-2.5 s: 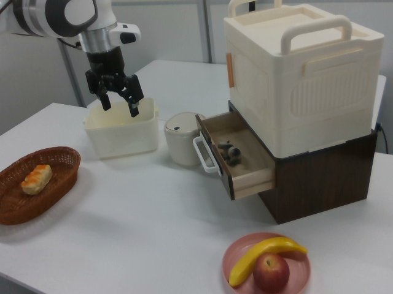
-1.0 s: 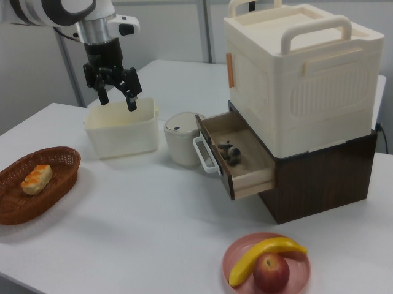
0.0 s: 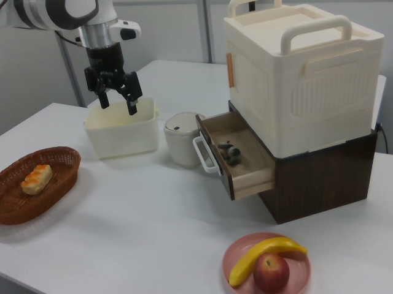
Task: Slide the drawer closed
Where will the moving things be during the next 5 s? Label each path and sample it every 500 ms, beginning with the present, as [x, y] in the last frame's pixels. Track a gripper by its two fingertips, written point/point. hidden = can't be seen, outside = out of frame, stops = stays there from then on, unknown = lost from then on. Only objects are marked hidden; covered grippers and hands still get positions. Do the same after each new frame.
wooden drawer with white handle: [238, 152] [238, 152] [238, 152] [238, 152] [238, 152] [238, 152] [238, 152] [242, 151] [249, 149] [257, 147] [266, 145]
gripper: [134, 114]/[108, 109] [133, 115]/[109, 110] [124, 118]/[121, 117] [121, 121]/[121, 121] [148, 145]/[148, 145] [178, 161]/[178, 160] [193, 159]/[193, 159] [196, 158]/[196, 158] [200, 159]/[200, 159] [213, 158]/[213, 158] [224, 153]/[224, 153]

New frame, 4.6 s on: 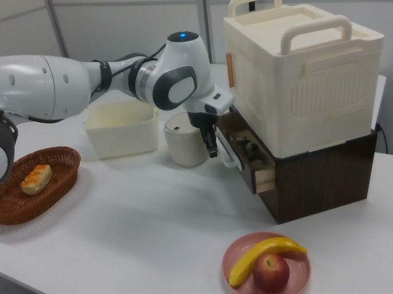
wooden drawer with white handle: [259, 146] [268, 144] [276, 142] stops
gripper: [216, 157]/[216, 157] [226, 152]/[226, 151] [233, 146]/[233, 146] [235, 145]/[235, 145] [227, 149]/[227, 148] [174, 131]/[174, 131] [137, 103]/[131, 102] [125, 106]/[98, 105] [137, 104]/[110, 98] [134, 107]/[106, 100] [134, 109]/[106, 102]

